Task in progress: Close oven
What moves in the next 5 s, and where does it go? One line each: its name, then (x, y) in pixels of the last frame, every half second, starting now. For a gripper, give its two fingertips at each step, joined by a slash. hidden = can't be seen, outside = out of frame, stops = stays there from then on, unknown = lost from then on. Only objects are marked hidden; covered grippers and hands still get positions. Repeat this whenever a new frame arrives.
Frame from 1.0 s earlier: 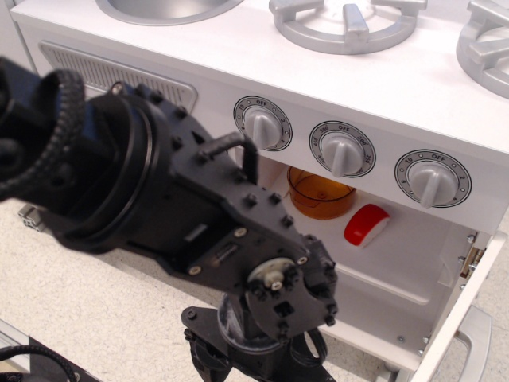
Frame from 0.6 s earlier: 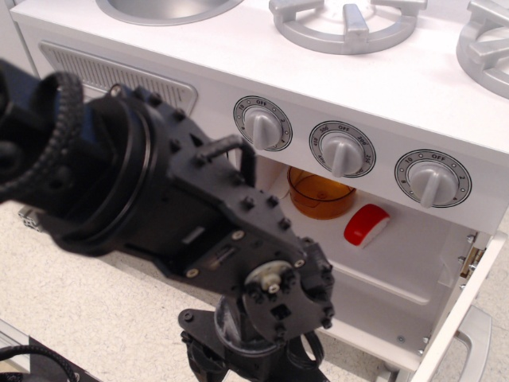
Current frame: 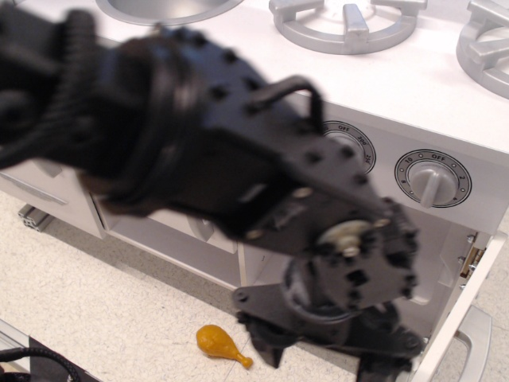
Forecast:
white oven door with window: (445, 354) (441, 355) (418, 358) (394, 361) (347, 337) (338, 306) (336, 299) (338, 291) (344, 275) (348, 267) (348, 267)
black robot gripper: (274, 367)/(372, 380) (331, 379)/(431, 380) (310, 366)/(402, 380) (288, 352)/(372, 380) (260, 324)/(336, 353) (251, 331)/(324, 362) (259, 305)/(329, 327) (279, 281)/(346, 295) (299, 261)/(363, 272) (302, 253)/(365, 265) (302, 253)/(365, 266)

